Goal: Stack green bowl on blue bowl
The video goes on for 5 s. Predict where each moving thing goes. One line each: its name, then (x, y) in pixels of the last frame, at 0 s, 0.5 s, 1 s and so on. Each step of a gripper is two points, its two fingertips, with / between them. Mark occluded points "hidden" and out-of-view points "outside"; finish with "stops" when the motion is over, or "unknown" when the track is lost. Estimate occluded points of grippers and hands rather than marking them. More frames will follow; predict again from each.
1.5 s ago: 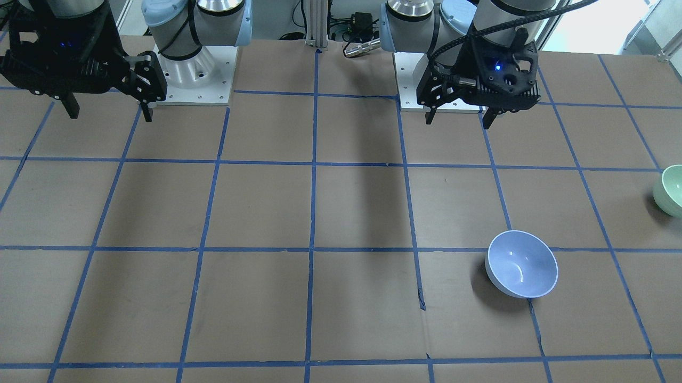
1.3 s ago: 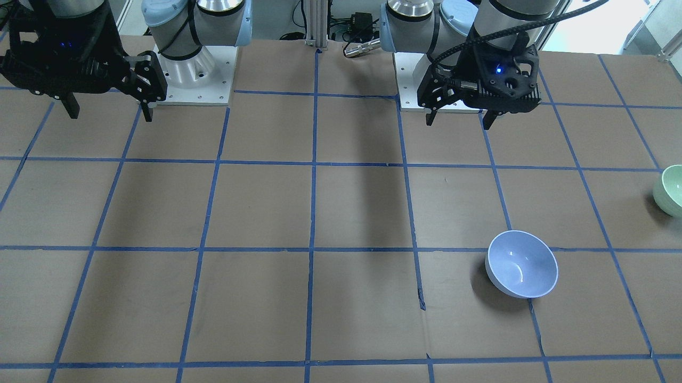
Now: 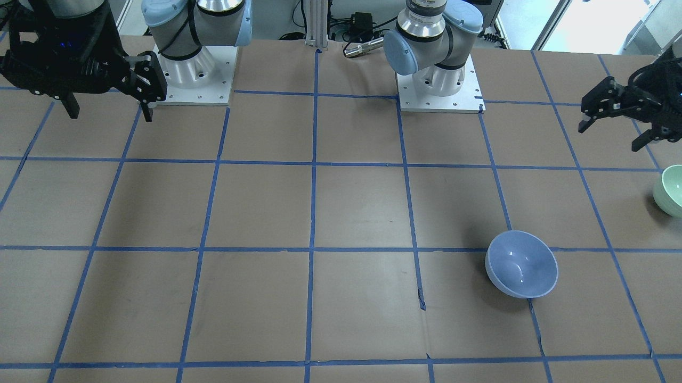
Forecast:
robot's left gripper: (630, 147)/(581, 130) (676, 160)/(631, 139) outside/(658, 137) outside/(668, 136) outside/(667, 146) outside/(665, 157) outside/(660, 165) outside/(660, 170) (681, 196)/(657, 172) (679, 195)/(659, 175) (669, 188)/(666, 185)

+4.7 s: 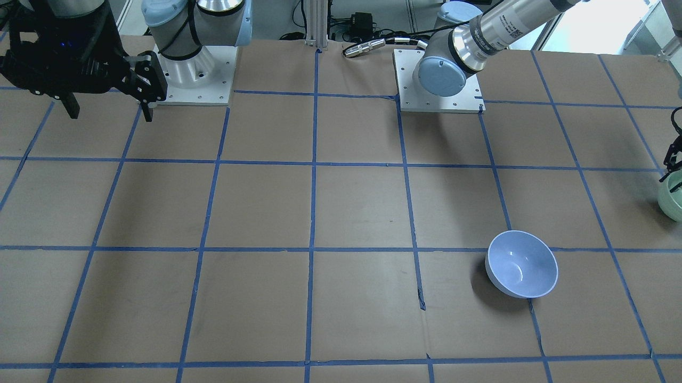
green bowl: (681, 197) (681, 196) (681, 196) (681, 197) (681, 198) (675, 215) (664, 246) (650, 275) (592, 276) (551, 276) (540, 270)
robot's left gripper: (673, 192)/(662, 181) (668, 185)/(666, 184) (667, 184)/(666, 182) (668, 183)/(667, 181) (677, 180)/(675, 179) outside (680, 216)/(678, 214) (624, 245)/(622, 243) (555, 255)/(554, 253) (526, 243)/(525, 241) (525, 237)/(524, 235)

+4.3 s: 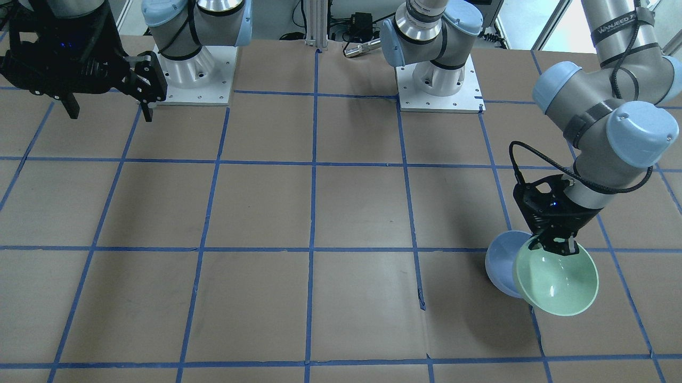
green bowl: (555, 278) (544, 272) (534, 266) (525, 262) stops
robot's left gripper: (532, 247)/(531, 245) (528, 239)/(526, 237) (520, 235)/(519, 233) (522, 236)/(515, 223) (535, 232)/(507, 199) (506, 198)/(464, 177) (473, 162)/(427, 151) (480, 132)/(431, 126) (488, 126)/(437, 122) stops

